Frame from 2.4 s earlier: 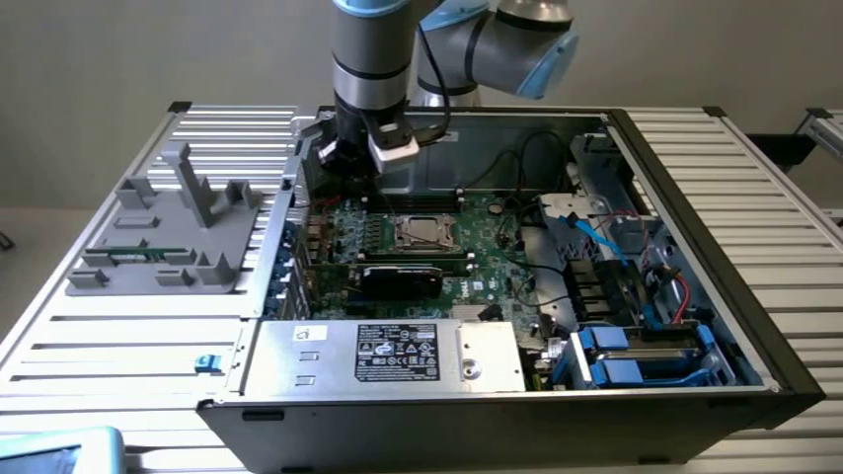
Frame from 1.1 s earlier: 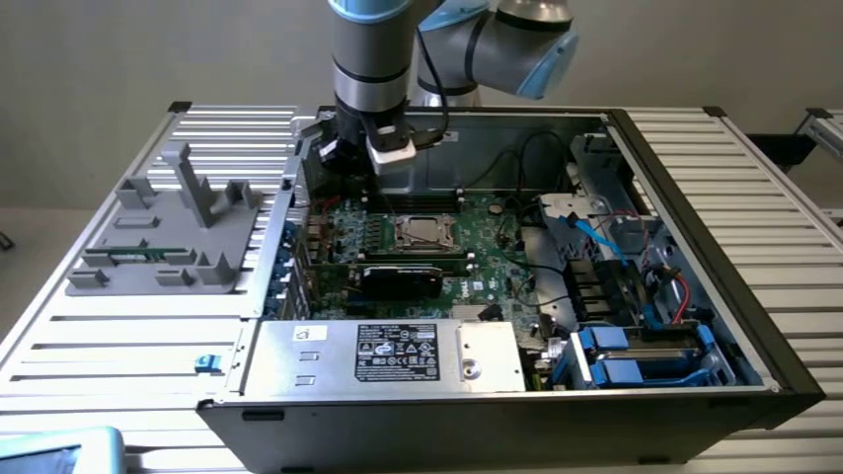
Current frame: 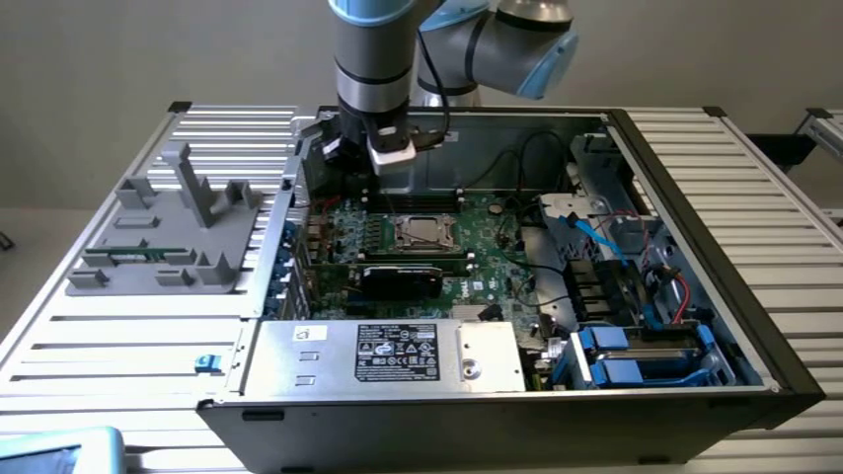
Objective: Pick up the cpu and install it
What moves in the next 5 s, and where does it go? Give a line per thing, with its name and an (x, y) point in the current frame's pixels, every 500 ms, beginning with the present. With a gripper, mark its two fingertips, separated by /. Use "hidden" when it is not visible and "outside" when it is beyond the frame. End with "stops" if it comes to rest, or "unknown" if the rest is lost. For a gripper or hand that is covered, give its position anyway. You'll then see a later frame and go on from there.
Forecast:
metal CPU socket lever: (389, 196) (390, 195) (393, 195) (400, 196) (407, 197) (412, 198) stops
gripper: (372, 183)/(373, 183) (375, 181)/(376, 181) (381, 180)/(382, 180) (388, 180)/(389, 180) (393, 180)/(394, 180) stops

